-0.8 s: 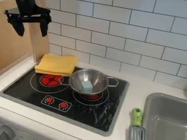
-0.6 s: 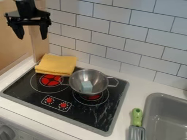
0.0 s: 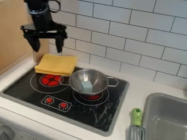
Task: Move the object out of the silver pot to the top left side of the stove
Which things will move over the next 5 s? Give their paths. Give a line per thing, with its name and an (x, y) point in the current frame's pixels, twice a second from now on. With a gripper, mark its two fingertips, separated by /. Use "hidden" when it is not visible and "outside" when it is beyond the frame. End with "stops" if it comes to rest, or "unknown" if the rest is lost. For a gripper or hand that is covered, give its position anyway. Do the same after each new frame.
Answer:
light blue cube: (87, 87) (87, 87) (87, 87) (87, 87) (88, 87) (88, 87) (91, 83) (83, 66) (72, 57) (64, 54) (63, 63)
black robot gripper: (37, 52)/(59, 53) (60, 57)/(83, 60) (78, 72)/(100, 76) (78, 83)/(99, 88) (77, 89)/(98, 93) (80, 89)/(96, 92) (83, 84)/(97, 87) (75, 67)/(90, 70) (64, 58)/(79, 60) (56, 56)/(70, 58) (56, 65)/(70, 67)

